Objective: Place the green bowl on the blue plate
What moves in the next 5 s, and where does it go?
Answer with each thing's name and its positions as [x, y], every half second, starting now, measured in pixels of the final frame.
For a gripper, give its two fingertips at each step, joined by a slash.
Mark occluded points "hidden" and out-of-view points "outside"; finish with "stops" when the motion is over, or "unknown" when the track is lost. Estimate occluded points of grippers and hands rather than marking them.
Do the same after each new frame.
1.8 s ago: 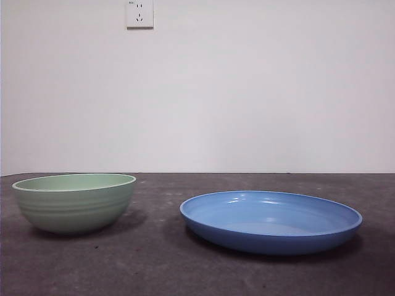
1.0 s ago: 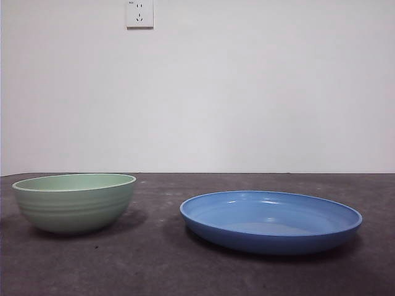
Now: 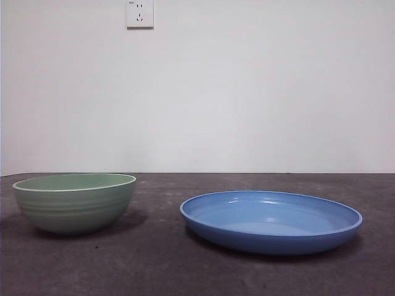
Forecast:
green bowl: [74, 203] [74, 203] [74, 203] [74, 203] [74, 203] [74, 203] [74, 203] [76, 203] [80, 203] [107, 168] [177, 133]
left gripper: outside outside outside [12, 34]/[54, 0] [1, 93]/[55, 66] [7, 174]/[70, 158] [14, 193]/[60, 184] [21, 199]/[47, 197] [27, 198]/[43, 197] [56, 155]/[71, 156] [127, 129]/[140, 127]

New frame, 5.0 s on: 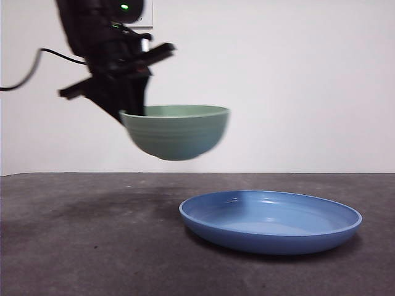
green bowl: [175, 131] [226, 168] [266, 197] [264, 200] stops
left gripper: [125, 128]/[138, 125] [173, 163]/[185, 161] [210, 193]/[226, 189] [206, 187]/[249, 174] [177, 90]/[233, 57] outside outside outside outside outside outside
right gripper: outside outside outside outside outside outside outside outside outside [369, 44]/[394, 71] [348, 128]/[388, 151]

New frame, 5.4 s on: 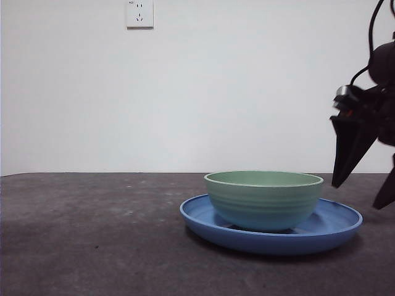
green bowl: [264, 200] [263, 200] [249, 190] [179, 166] [158, 193] [156, 203] stops
blue plate: [271, 222] [271, 222] [257, 213] [183, 189] [160, 217] [157, 226] stops
right gripper: [335, 187]/[376, 207] [328, 216]/[349, 217] [317, 205]/[327, 204] [249, 178]/[259, 176] [225, 197]/[243, 198] [231, 154]/[264, 167] [268, 58]/[318, 89] outside outside outside outside

